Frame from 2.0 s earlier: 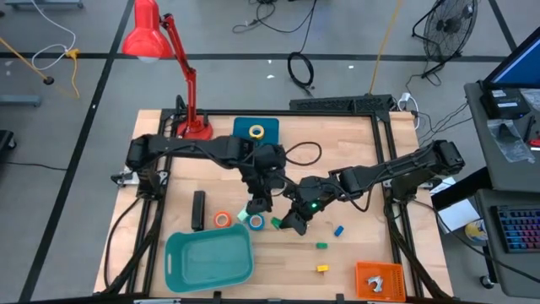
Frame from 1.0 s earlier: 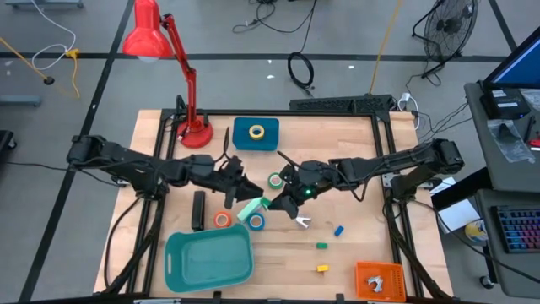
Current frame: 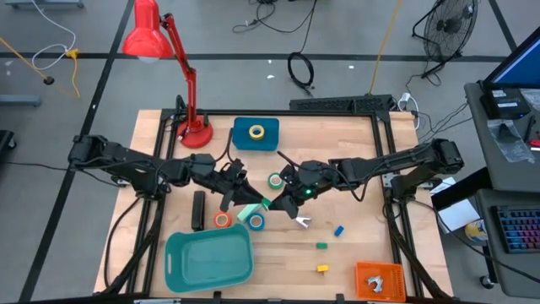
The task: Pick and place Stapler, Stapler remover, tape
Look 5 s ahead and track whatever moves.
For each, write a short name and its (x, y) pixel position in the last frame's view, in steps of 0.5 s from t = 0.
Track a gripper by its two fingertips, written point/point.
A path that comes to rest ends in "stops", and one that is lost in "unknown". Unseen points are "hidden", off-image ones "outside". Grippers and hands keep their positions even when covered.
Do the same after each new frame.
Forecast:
robot's left gripper: (263, 199)/(261, 203) (265, 197)/(264, 201) (264, 194)/(264, 198) (260, 194)/(260, 197) (260, 200)/(258, 204) (263, 201)/(260, 205) (263, 201)/(262, 206) (263, 203)/(262, 208) (264, 202)/(262, 207) (264, 203)/(263, 206) (261, 210)/(260, 211)

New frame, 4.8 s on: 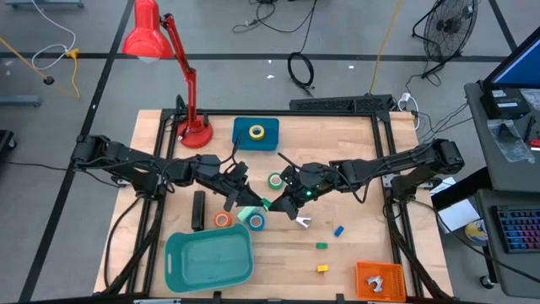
green toy brick: (266, 203) (262, 213) (257, 223) (259, 216) (256, 218) hidden hidden hidden hidden hidden hidden
robot's left gripper: (263, 204)/(263, 205) (256, 219)/(255, 220) (249, 229)/(249, 231) (257, 216)/(256, 217) (256, 214)/(256, 215) (219, 252)/(218, 253) (209, 248)/(208, 250) (218, 248)/(218, 250) (233, 248)/(232, 250) (234, 254)/(232, 256) (227, 242)/(225, 249)
robot's right gripper: (269, 208)/(270, 206) (267, 212)/(269, 209) (266, 213)/(267, 210) (265, 214)/(266, 211) (265, 215)/(266, 211) (263, 210)/(264, 207) (261, 194)/(264, 191) (265, 196)/(268, 194) stops

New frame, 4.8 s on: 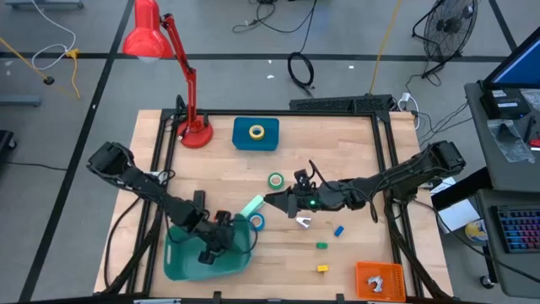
robot's left gripper: (229, 243)/(227, 249) (229, 240)/(227, 247) (228, 223)/(227, 231) (230, 207)/(231, 214) (227, 207)/(228, 214) (229, 210)/(230, 217) (231, 217)/(231, 224) stops
robot's right gripper: (264, 198)/(266, 196) (264, 197)/(266, 196) (265, 198)/(266, 196) (272, 219)/(274, 216) (305, 240)/(308, 238) (327, 247)/(329, 243) (322, 239)/(324, 237) (320, 248)/(320, 248) (317, 252)/(317, 252) (317, 243)/(317, 243) (324, 249)/(327, 240)

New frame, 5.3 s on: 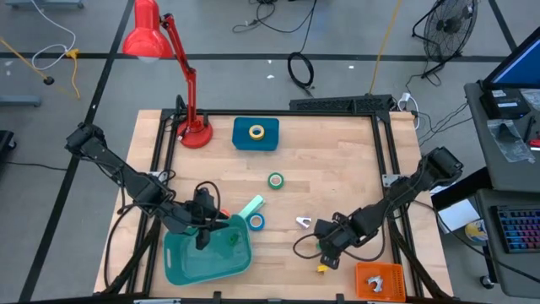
green toy brick: (321, 246) hidden hidden hidden hidden (278, 237) (280, 246) (280, 243) stops
robot's left gripper: (229, 219)/(230, 226) (229, 219)/(230, 226) (229, 219)/(230, 226) (230, 218)/(230, 225) (252, 210)/(251, 218) (279, 231)/(274, 240) (281, 234)/(276, 242) (279, 237)/(275, 245) (280, 235)/(275, 243) (279, 237)/(275, 245) (277, 238)/(272, 246)
robot's right gripper: (322, 252)/(326, 241) (322, 258)/(325, 247) (322, 251)/(324, 247) (307, 251)/(308, 248) (284, 242)/(285, 239) (277, 244)/(279, 241) (282, 253)/(283, 250) (280, 250)/(282, 247) (278, 248)/(280, 245) stops

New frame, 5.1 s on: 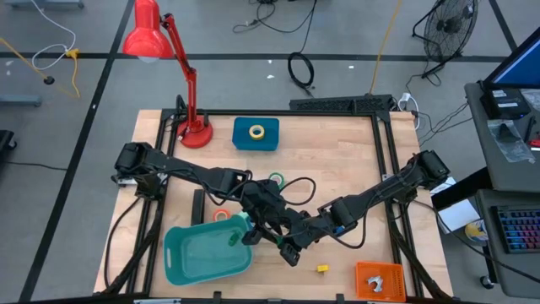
green toy brick: (279, 240) (278, 239) (277, 238) (276, 238) (277, 240) (278, 240) (278, 241) (278, 241) (274, 238) (259, 226) hidden
robot's left gripper: (276, 238)/(272, 246) (273, 241)/(271, 243) (269, 239)/(265, 247) (271, 230)/(267, 241) (274, 235)/(270, 245) (279, 230)/(274, 240) (278, 235)/(273, 245) (278, 238)/(274, 244) (276, 238)/(274, 242) (254, 218)/(253, 222) (218, 213)/(219, 217)

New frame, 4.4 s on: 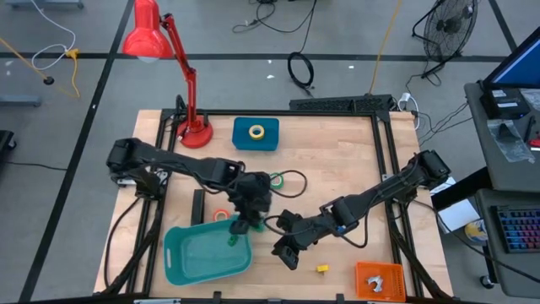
green toy brick: (259, 226) hidden hidden hidden hidden hidden (224, 241) stops
robot's left gripper: (258, 223)/(257, 227) (227, 207)/(228, 211) (220, 227)/(221, 230) (225, 232)/(227, 234) (225, 232)/(227, 234) (222, 236)/(225, 239) (221, 235)/(225, 241) (219, 236)/(223, 242) (220, 231)/(224, 237) (230, 197)/(233, 203) (239, 178)/(242, 185)
robot's right gripper: (272, 252)/(274, 247) (271, 249)/(274, 245) (271, 247)/(273, 242) (282, 248)/(282, 242) (281, 241)/(281, 235) (279, 238)/(280, 232) (279, 238)/(280, 232) (278, 238)/(279, 233) (278, 238)/(279, 233) (277, 236)/(278, 231) (274, 227)/(275, 221)

